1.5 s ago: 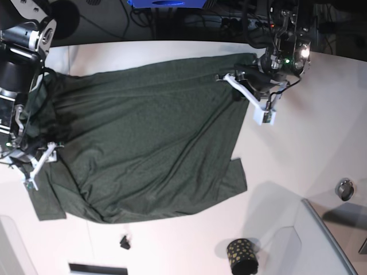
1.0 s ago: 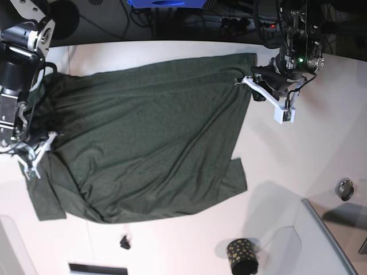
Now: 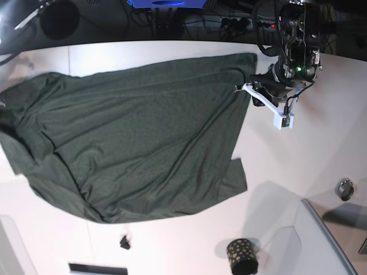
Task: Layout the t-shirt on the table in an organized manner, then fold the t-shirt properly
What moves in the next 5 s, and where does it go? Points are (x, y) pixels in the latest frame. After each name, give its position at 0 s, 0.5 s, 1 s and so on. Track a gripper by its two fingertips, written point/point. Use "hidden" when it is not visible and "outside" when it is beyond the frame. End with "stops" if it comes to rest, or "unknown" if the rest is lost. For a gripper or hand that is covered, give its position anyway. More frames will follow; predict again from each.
dark green t-shirt: (132, 136) (132, 135) (131, 133) (131, 133) (133, 134) (145, 135) (159, 135) (164, 134) (163, 134) (162, 132) (161, 131)
robot's left gripper: (255, 100)/(255, 100) (255, 106)/(255, 106) (255, 105)/(255, 105) (203, 128)/(203, 128) (199, 141)/(199, 141) (242, 138)/(242, 138) (257, 128)/(257, 128) (254, 118)/(254, 118) (254, 113)/(254, 113) (257, 109)/(257, 109) (257, 111)/(256, 111)
robot's right gripper: outside outside outside outside (45, 128)/(44, 128) (37, 140)/(37, 140) (44, 143)/(31, 144) (64, 147)/(48, 149) (65, 143)/(61, 143) (47, 134)/(46, 134) (38, 130)/(34, 130)

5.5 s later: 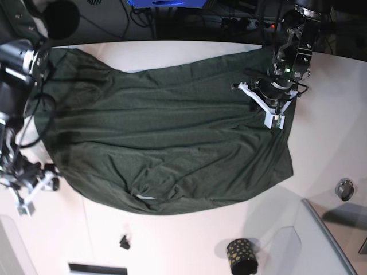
dark green t-shirt: (161, 131) (163, 131) (163, 131) (159, 131) (160, 132) (159, 132) (158, 132) (154, 131) (154, 134) (154, 137) (153, 139)
robot's left gripper: (253, 108)/(252, 108) (283, 101)/(283, 101) (286, 97)/(286, 97) (285, 96)/(284, 96) (283, 95)/(283, 95) (280, 82)/(280, 82) (292, 69)/(292, 69) (293, 96)/(293, 96) (269, 133)/(269, 133) (265, 154)/(264, 154) (256, 173)/(256, 173)
robot's right gripper: (60, 190)/(43, 190) (72, 185)/(56, 184) (63, 175)/(62, 175) (46, 199)/(46, 199) (63, 199)/(48, 197) (60, 148)/(60, 148) (46, 136)/(45, 136) (32, 137)/(31, 137) (58, 155)/(58, 156) (63, 153)/(63, 153) (59, 174)/(58, 174)

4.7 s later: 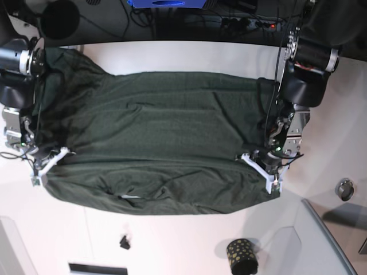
robot's left gripper: (259, 164)/(259, 164) (258, 185)/(258, 185) (296, 128)/(296, 128) (285, 94)/(276, 96) (287, 84)/(278, 86) (289, 85)/(279, 86) (302, 84)/(293, 86) (301, 82)/(292, 84) (300, 79)/(291, 81) stops
robot's right gripper: (63, 163)/(62, 163) (36, 193)/(36, 193) (42, 114)/(28, 111) (58, 94)/(51, 92) (64, 76)/(61, 76) (56, 78)/(49, 78) (20, 106)/(1, 100) (16, 111)/outside (8, 103)/(6, 103) (9, 107)/(3, 105) (18, 105)/(6, 101)

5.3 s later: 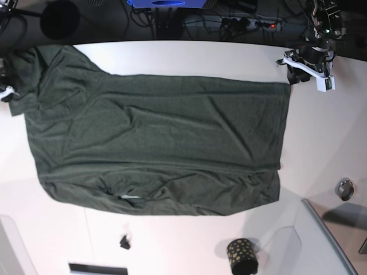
dark green t-shirt: (149, 139) (150, 139) (153, 141) (156, 143) (157, 144) stops
robot's left gripper: (300, 79)/(291, 81) (300, 77)/(291, 79) (301, 78)/(291, 80) (301, 77)/(291, 79) (300, 72)/(291, 74) (300, 71)/(291, 73) (300, 69)/(291, 71) (300, 68)/(291, 70) (317, 70)/(299, 75) (303, 71)/(287, 83) (282, 86)/(268, 98)
robot's right gripper: (12, 102)/(12, 102) (20, 128)/(20, 128) (81, 148)/(81, 148) (177, 180)/(176, 180) (220, 197)/(219, 197) (251, 206)/(251, 206) (238, 237)/(237, 237) (253, 222)/(224, 246) (77, 178)/(52, 168) (54, 108)/(33, 99) (46, 105)/(25, 95)

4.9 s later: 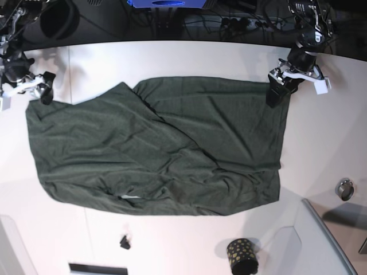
dark green t-shirt: (159, 147) (159, 146) (159, 145) (159, 145) (159, 144) (159, 142) (159, 142) (160, 141) (159, 132) (158, 126) (158, 125)
robot's left gripper: (283, 87)/(269, 99) (270, 84)/(270, 85) (278, 80)/(278, 80) (276, 80)/(276, 80) (288, 85)/(288, 85) (293, 90)/(293, 90) (291, 87)/(291, 87) (291, 83)/(291, 83) (293, 79)/(293, 79) (291, 65)/(290, 65) (296, 60)/(295, 60)
robot's right gripper: (50, 107)/(28, 98) (35, 98)/(22, 82) (38, 119)/(30, 102) (37, 113)/(35, 107) (25, 111)/(24, 110) (13, 111)/(12, 110) (46, 100)/(35, 89) (44, 102)/(44, 101) (28, 89)/(28, 88) (22, 82)/(22, 81) (21, 78)/(21, 78)

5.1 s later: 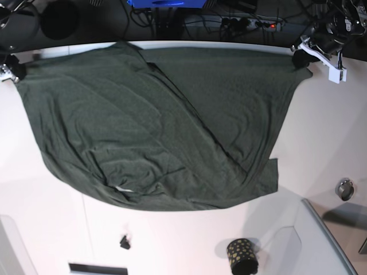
dark green t-shirt: (158, 124) (158, 133) (158, 140) stops
robot's left gripper: (297, 64)/(297, 64) (293, 77)/(293, 78) (280, 106)/(280, 106) (286, 111)/(277, 116) (325, 104)/(311, 111) (314, 86)/(314, 86) (317, 64)/(317, 64) (316, 65)/(316, 65) (316, 65)/(316, 65) (312, 60)/(312, 60) (312, 60)/(312, 60)
robot's right gripper: (22, 82)/(21, 82) (26, 103)/(25, 102) (29, 115)/(29, 114) (18, 125)/(13, 110) (31, 104)/(29, 103) (93, 91)/(89, 92) (125, 80)/(108, 96) (134, 84)/(119, 101) (127, 92)/(122, 97) (120, 114)/(120, 115) (124, 131)/(105, 154)

